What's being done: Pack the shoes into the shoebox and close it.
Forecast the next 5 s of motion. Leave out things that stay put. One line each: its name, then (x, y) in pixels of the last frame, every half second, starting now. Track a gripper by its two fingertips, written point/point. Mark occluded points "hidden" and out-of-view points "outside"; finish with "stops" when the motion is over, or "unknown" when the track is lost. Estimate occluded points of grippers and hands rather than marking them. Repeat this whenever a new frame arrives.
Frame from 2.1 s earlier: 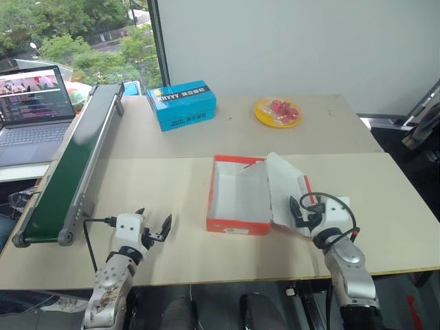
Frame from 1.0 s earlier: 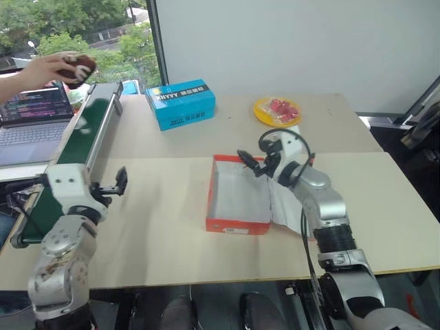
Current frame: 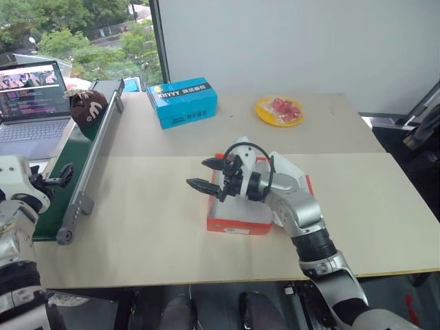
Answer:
brown shoe with white laces: (88, 109) (75, 127) (64, 147) (64, 151) (127, 101) (210, 82) (223, 92) (235, 103) (237, 131) (244, 173) (261, 195)
red shoebox with hinged lid: (240, 195) (240, 195) (240, 195) (240, 195) (240, 195) (240, 195) (240, 195) (240, 195) (240, 195) (242, 195) (253, 194)
left gripper: (34, 166)/(72, 164) (36, 168)/(71, 166) (36, 171)/(68, 170) (45, 159)/(70, 160) (110, 111)/(127, 114) (188, 92)/(203, 96) (200, 103)/(215, 107) (213, 113)/(227, 118) (192, 125)/(212, 136) (167, 143)/(190, 163) (168, 150)/(191, 169)
right gripper: (186, 181)/(201, 162) (195, 181)/(212, 164) (201, 176)/(219, 161) (205, 170)/(224, 155) (215, 137)/(232, 133) (256, 72)/(258, 100) (255, 82)/(257, 102) (255, 92)/(256, 105) (248, 117)/(251, 125) (248, 157)/(252, 161) (266, 176)/(269, 181)

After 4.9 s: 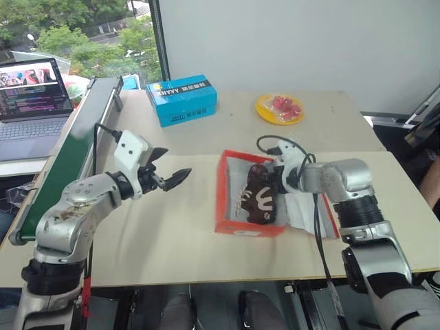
brown shoe with white laces: hidden (1, 72) (97, 77) (96, 91) (87, 109) (73, 129) (60, 154) (66, 162) (92, 114) (167, 102) (234, 88)
left gripper: (168, 150)/(192, 169) (164, 151)/(189, 170) (127, 162)/(157, 171) (62, 169)/(98, 168) (41, 180)/(76, 177) (43, 170)/(78, 166) (39, 155)/(69, 153) (53, 164)/(71, 164) (80, 118)/(97, 120) (153, 107)/(167, 109) (217, 96)/(230, 98)
right gripper: (265, 177)/(269, 181) (267, 175)/(271, 180) (226, 142)/(247, 133) (198, 176)/(214, 159) (185, 187)/(199, 166) (200, 183)/(216, 163) (202, 183)/(218, 163) (208, 181)/(224, 161) (212, 174)/(230, 158) (227, 141)/(242, 131) (239, 112)/(247, 109)

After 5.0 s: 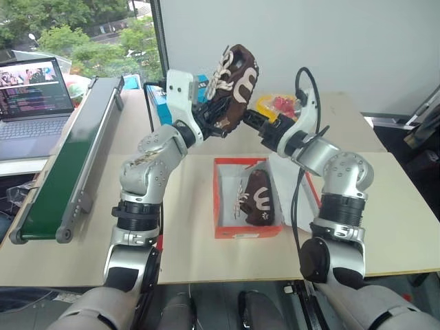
brown shoe with white laces: (234, 88) (215, 100) (242, 99) (241, 106) (243, 101) (252, 117) (243, 169) (239, 198) stops
left gripper: (217, 96)/(230, 98) (202, 103)/(214, 105) (228, 102)/(241, 106) (228, 109)/(240, 112) (218, 107)/(234, 110) (171, 121)/(191, 125) (175, 134)/(193, 142) (177, 136)/(195, 146) (178, 139)/(197, 148) (179, 143)/(197, 153) (201, 158)/(210, 176)
right gripper: (239, 112)/(247, 109) (252, 100)/(257, 109) (250, 100)/(253, 109) (249, 102)/(252, 109) (252, 99)/(255, 106) (262, 111)/(265, 117) (250, 157)/(255, 161) (243, 188)/(249, 186) (236, 186)/(245, 173) (245, 171)/(258, 167) (290, 176)/(298, 173)

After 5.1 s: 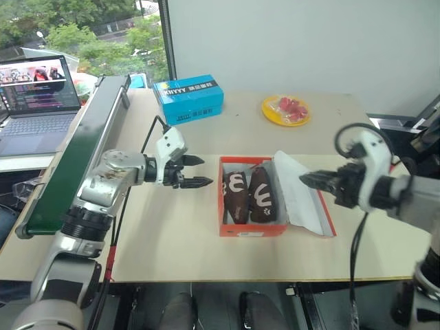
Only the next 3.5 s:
left gripper: (205, 162)/(213, 181) (209, 163)/(213, 189) (202, 164)/(206, 190) (200, 164)/(202, 191) (194, 166)/(198, 193) (188, 169)/(194, 196) (188, 173)/(199, 197) (186, 179)/(201, 201)
right gripper: (299, 177)/(307, 175) (306, 248)/(311, 247) (311, 220)/(315, 218) (327, 186)/(332, 183) (281, 192)/(286, 189) (241, 202)/(246, 199) (277, 198)/(293, 192) (308, 201)/(333, 193)

